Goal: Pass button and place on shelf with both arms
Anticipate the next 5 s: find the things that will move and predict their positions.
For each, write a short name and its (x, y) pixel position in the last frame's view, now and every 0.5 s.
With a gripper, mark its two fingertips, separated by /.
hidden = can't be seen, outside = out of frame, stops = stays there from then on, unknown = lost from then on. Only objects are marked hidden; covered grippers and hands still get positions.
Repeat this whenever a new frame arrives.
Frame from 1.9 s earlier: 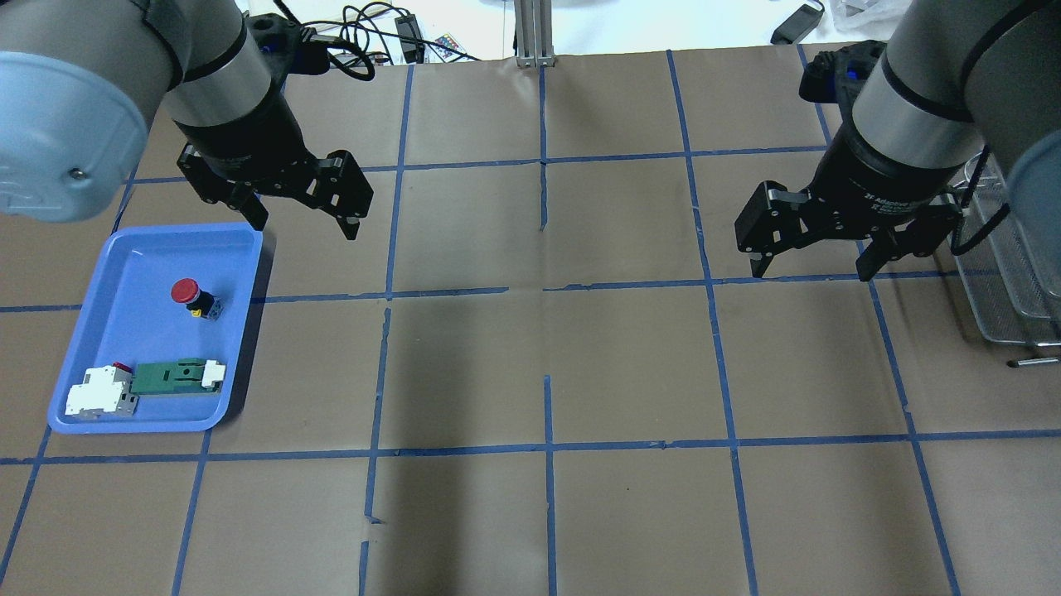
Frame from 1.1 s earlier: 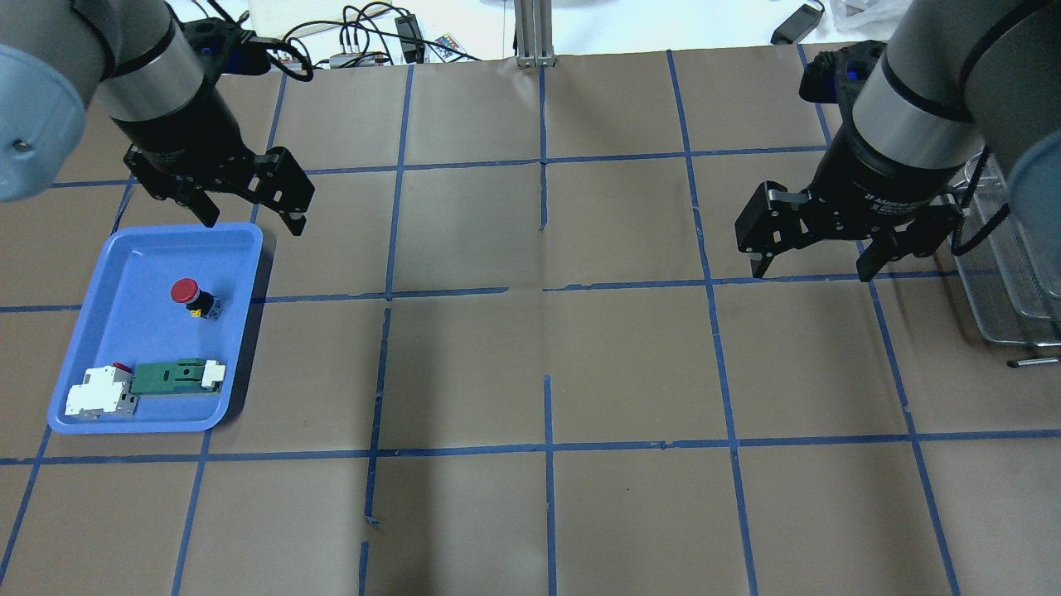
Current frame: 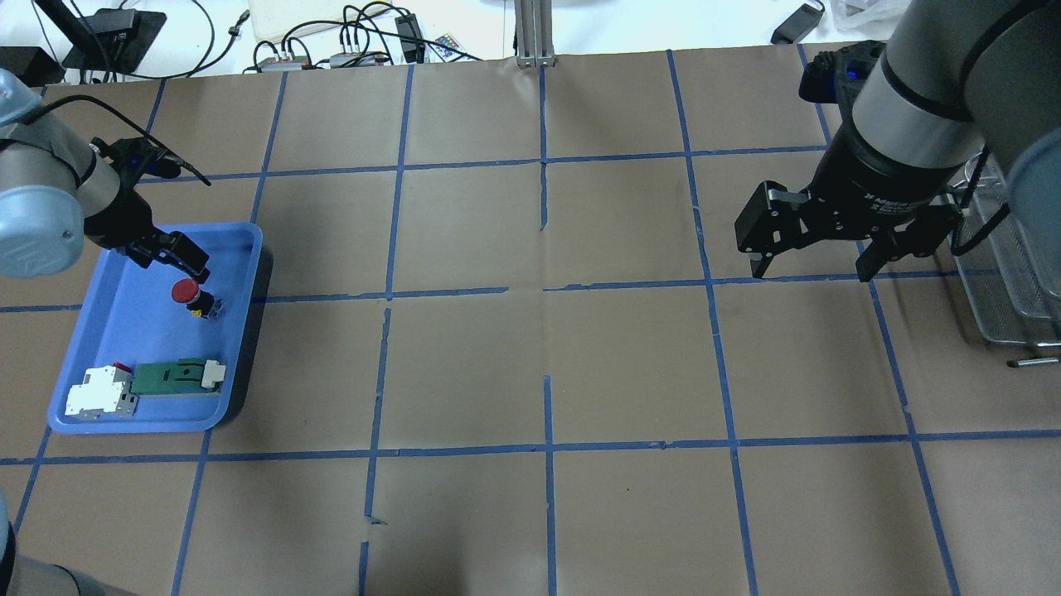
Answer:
red push button: (194, 298) (194, 298) (199, 296) (283, 260) (367, 224) (506, 198) (621, 207) (666, 198) (679, 186) (687, 182) (692, 180)
robot's left gripper: (149, 261)/(202, 275) (170, 286)/(218, 299) (184, 288)/(206, 294) (211, 273)/(232, 276) (337, 225)/(356, 220) (501, 184)/(518, 177) (603, 206)/(624, 202) (651, 184)/(676, 175) (659, 180)/(684, 169) (664, 180)/(690, 166) (670, 178)/(697, 160)
robot's right gripper: (761, 271)/(859, 274) (759, 270)/(857, 273) (764, 280)/(851, 255) (755, 278)/(818, 230) (737, 256)/(777, 193) (747, 244)/(768, 178) (739, 235)/(754, 163) (730, 241)/(738, 165) (733, 255)/(739, 171) (735, 250)/(736, 158) (727, 243)/(732, 151)

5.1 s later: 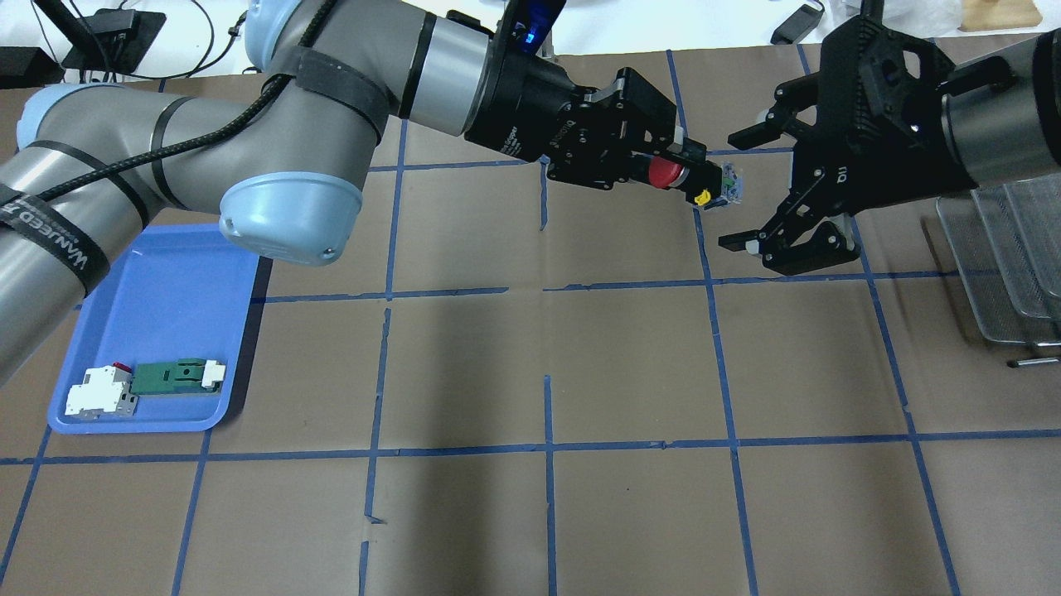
red push button: (693, 179) (693, 179) (694, 179) (699, 187) (704, 197) (711, 205) (718, 208) (716, 203) (715, 198) stops
robot's left gripper: (671, 178)/(697, 160) (671, 178)/(697, 160) (671, 178)/(698, 160) (673, 177)/(700, 159) (674, 176)/(702, 158) (687, 210)/(716, 194) (694, 214)/(723, 198) (691, 208)/(720, 192) (690, 199)/(719, 183) stops
robot's right gripper: (724, 242)/(732, 149) (719, 247)/(731, 154) (709, 267)/(720, 178) (705, 261)/(716, 170) (703, 250)/(715, 165) (704, 245)/(718, 158) (705, 247)/(721, 157) (706, 251)/(725, 159) (705, 252)/(726, 162) (704, 244)/(722, 168) (704, 226)/(714, 184)

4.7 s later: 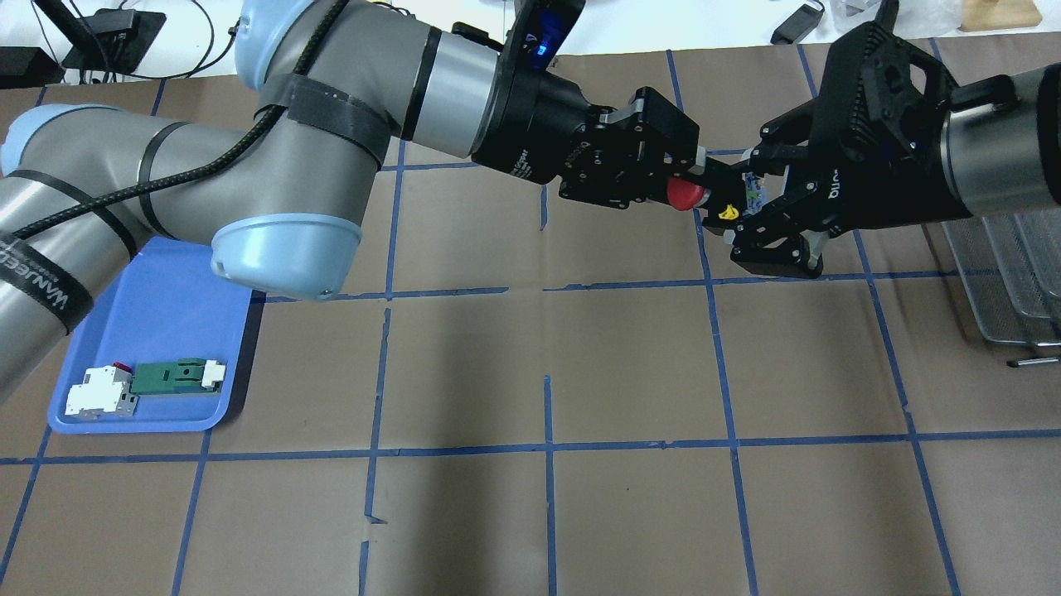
red push button: (716, 194) (716, 192) (742, 185) (821, 168) (944, 151) (1026, 160) (1058, 172) hidden (1059, 201) stops
robot's left gripper: (690, 197)/(719, 181) (690, 199)/(722, 181) (655, 192)/(722, 148) (507, 166)/(582, 126) (326, 185)/(411, 176) (297, 181)/(383, 182) stops
robot's right gripper: (704, 233)/(717, 178) (704, 226)/(715, 183) (717, 222)/(728, 181) (815, 203)/(830, 169) (944, 176)/(963, 149) (1056, 192)/outside outside outside outside outside (949, 220)/(1043, 234)

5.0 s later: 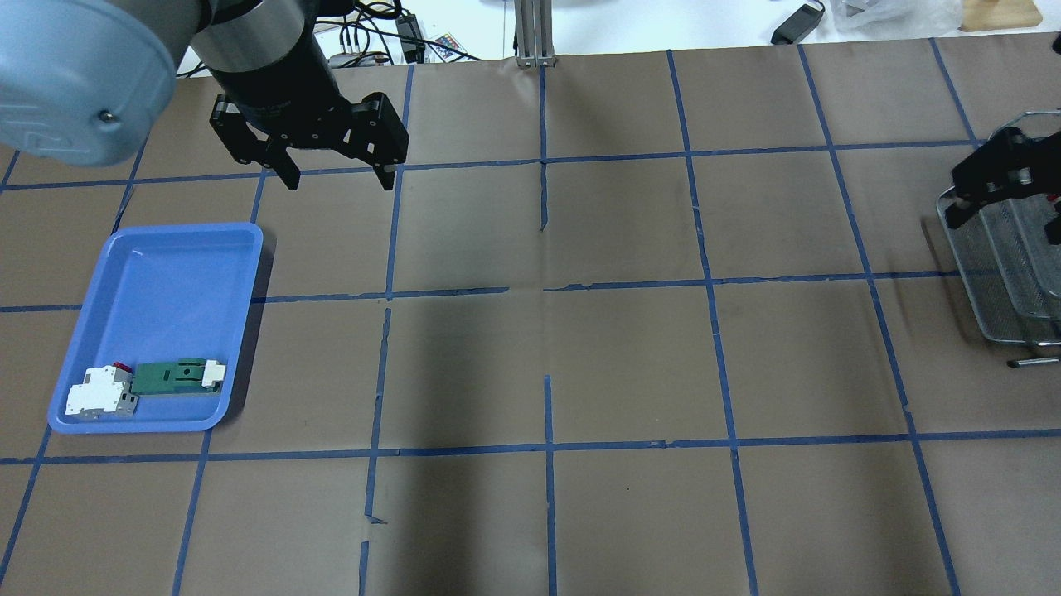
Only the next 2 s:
robot's right gripper: (956, 219)/(1049, 233) (792, 274)/(893, 286) (741, 286)/(837, 292) (756, 273)/(850, 282) (761, 275)/(855, 286)

